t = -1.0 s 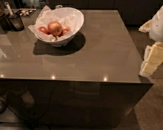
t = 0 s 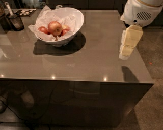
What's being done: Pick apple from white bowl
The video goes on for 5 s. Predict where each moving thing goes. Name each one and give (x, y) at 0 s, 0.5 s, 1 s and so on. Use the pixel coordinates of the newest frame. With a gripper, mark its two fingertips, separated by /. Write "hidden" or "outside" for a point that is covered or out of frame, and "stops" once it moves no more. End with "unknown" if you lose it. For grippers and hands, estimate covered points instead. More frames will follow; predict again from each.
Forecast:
robot gripper: (124, 58)/(123, 43) (112, 49)/(112, 34) (92, 32)/(93, 19) (86, 27)/(87, 14) (76, 25)/(77, 13) (66, 25)/(69, 14) (64, 24)/(67, 14) (57, 26)/(61, 17) (52, 28)/(58, 20) (50, 31)/(57, 23) (49, 34)/(56, 26)

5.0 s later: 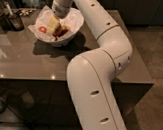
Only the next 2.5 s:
large red apple: (55, 28) (55, 28) (55, 28) (55, 27) (54, 24) (52, 19)
robot gripper: (49, 34)/(56, 26) (49, 34)/(56, 27) (50, 35)/(56, 27) (50, 34)/(56, 27) (49, 30)/(56, 24) (47, 25)/(54, 19)

